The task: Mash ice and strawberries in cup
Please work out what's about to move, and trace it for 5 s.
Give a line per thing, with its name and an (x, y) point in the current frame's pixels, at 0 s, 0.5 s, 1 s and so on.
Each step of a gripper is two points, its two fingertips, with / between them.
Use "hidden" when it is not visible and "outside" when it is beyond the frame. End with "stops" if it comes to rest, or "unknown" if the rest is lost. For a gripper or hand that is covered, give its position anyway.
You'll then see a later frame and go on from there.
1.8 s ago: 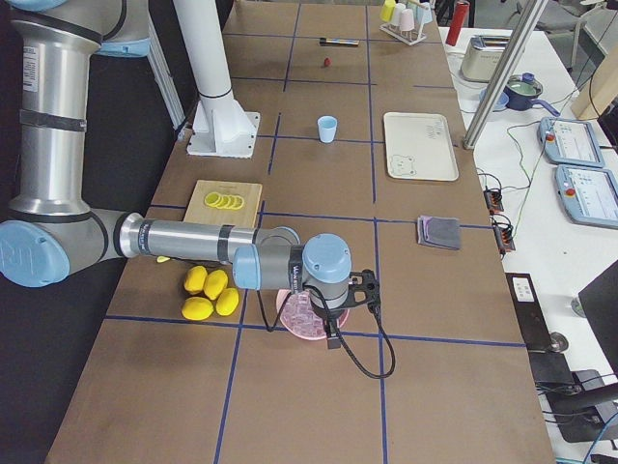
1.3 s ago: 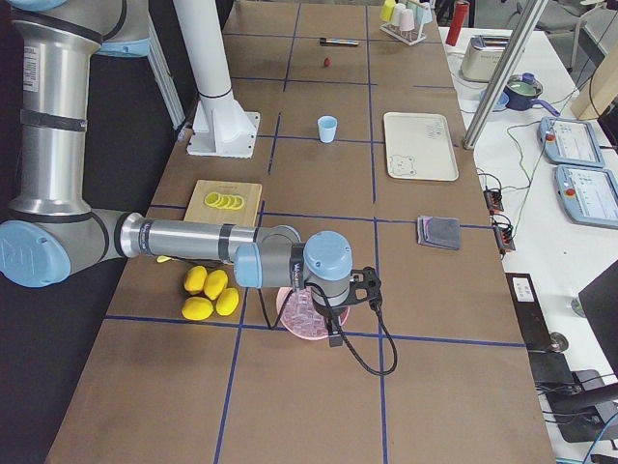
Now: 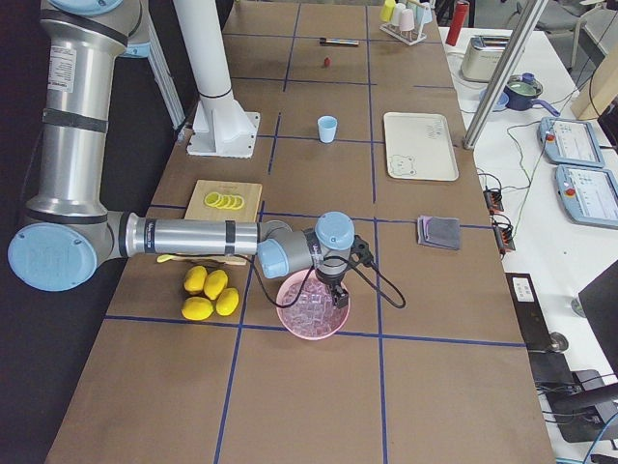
clear ice cube: (334, 309) (334, 309) (335, 304) (336, 299) (340, 278) (352, 229) (360, 178) (343, 141) (329, 118) (326, 122) hidden
robot's right gripper: (321, 277)/(336, 302) (313, 282)/(328, 307) (312, 289)/(325, 310) (317, 293)/(322, 302) (333, 279)/(337, 288) (360, 232)/(362, 241) (357, 170)/(358, 177) (340, 118)/(340, 124) (330, 114)/(330, 119) (327, 113)/(327, 122) (330, 109)/(329, 123)

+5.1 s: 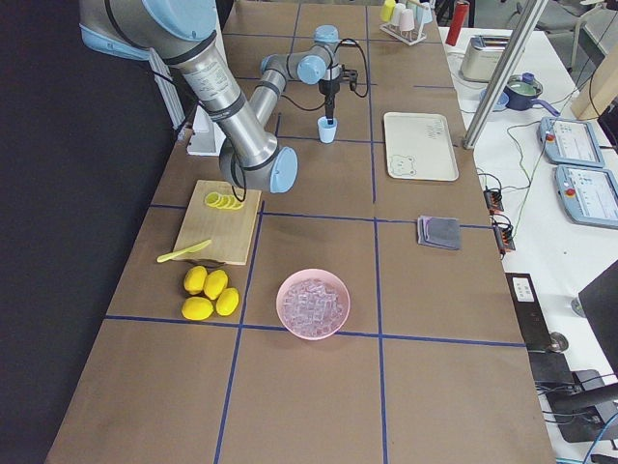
clear ice cube: (306, 307) (306, 307) (306, 307) (306, 307) (306, 307) (306, 307) (306, 307) (306, 307) (306, 304) (315, 291) (330, 274)
robot's right gripper: (331, 110)/(330, 124) (341, 135)/(344, 152) (341, 184)/(348, 205) (316, 237)/(324, 263) (308, 267)/(314, 294) (307, 277)/(311, 302) (305, 283)/(309, 306) (302, 285)/(305, 307) (302, 291)/(304, 305) (305, 293)/(306, 300) (328, 269)/(330, 276)

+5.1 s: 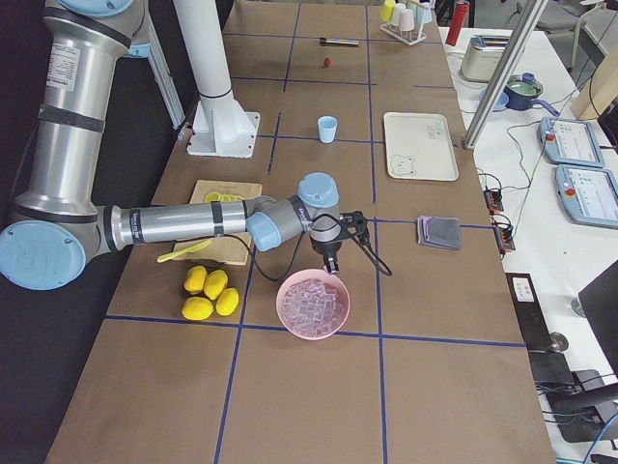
clear ice cube: (332, 272) (349, 215) (357, 162) (345, 124) (339, 123) (333, 122) (329, 122) hidden hidden hidden hidden
robot's right gripper: (331, 264)/(333, 271) (356, 206)/(357, 213) (359, 151)/(359, 157) (344, 114)/(344, 119) (335, 104)/(334, 108) (333, 114)/(332, 118) (330, 118)/(329, 124) (330, 111)/(327, 125) (339, 114)/(338, 129) (344, 147)/(348, 166) (337, 200)/(345, 223)

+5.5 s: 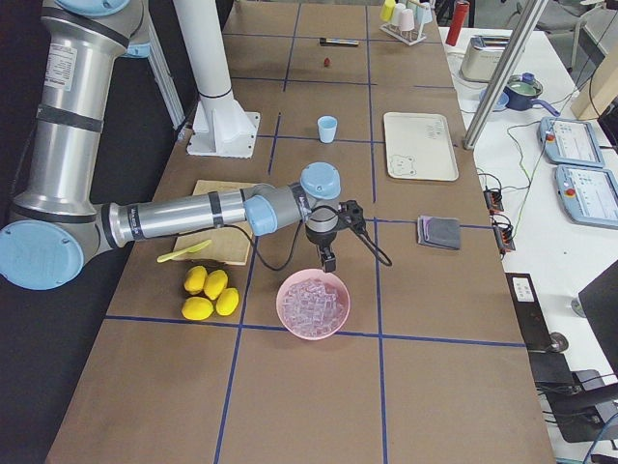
clear ice cube: (313, 330) (313, 330) (313, 330) (313, 330) (317, 325) (323, 318) (340, 282) (363, 204) (357, 144) (339, 114) (332, 118)
robot's right gripper: (318, 243)/(327, 269) (313, 276)/(322, 301) (304, 294)/(313, 319) (303, 304)/(310, 329) (305, 311)/(310, 327) (308, 313)/(311, 322) (336, 277)/(339, 285) (360, 197)/(362, 205) (355, 136)/(356, 142) (340, 111)/(340, 116) (331, 109)/(331, 114)

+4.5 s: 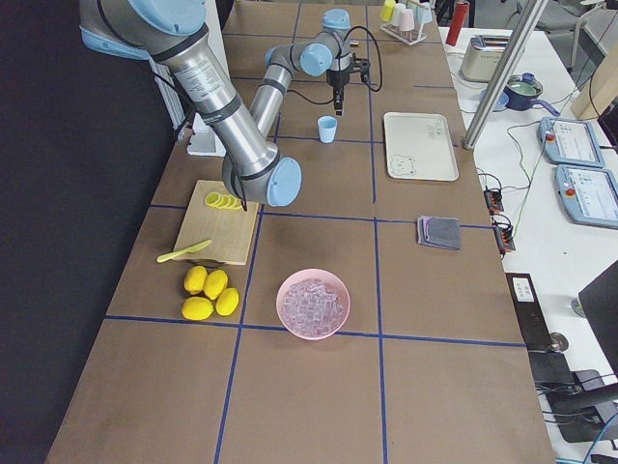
clear ice cube: (339, 114) (332, 117) (327, 120) hidden hidden hidden hidden hidden hidden hidden hidden
robot's right gripper: (340, 111)/(340, 116) (331, 109)/(331, 114) (328, 119)/(328, 123) (328, 118)/(327, 125) (328, 112)/(326, 125) (334, 114)/(334, 128) (356, 143)/(360, 161) (358, 201)/(368, 224) (331, 263)/(341, 293) (313, 289)/(317, 323) (314, 292)/(318, 327)

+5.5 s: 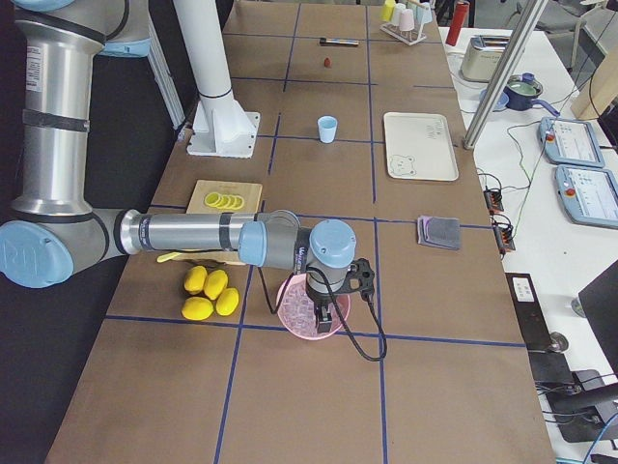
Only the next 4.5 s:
red strawberry: (326, 62) (326, 62) (326, 62) (326, 62) (326, 62) (326, 62) (327, 61) (334, 53) (333, 65) (331, 76)
robot's left gripper: outside/(356, 5) (349, 24)/(347, 32) (337, 44)/(334, 53) (330, 52)/(327, 62) (326, 55)/(323, 64) (325, 59)/(323, 65) (326, 61)/(324, 64) (332, 54)/(331, 57) (338, 49)/(337, 52) (329, 77)/(329, 81)

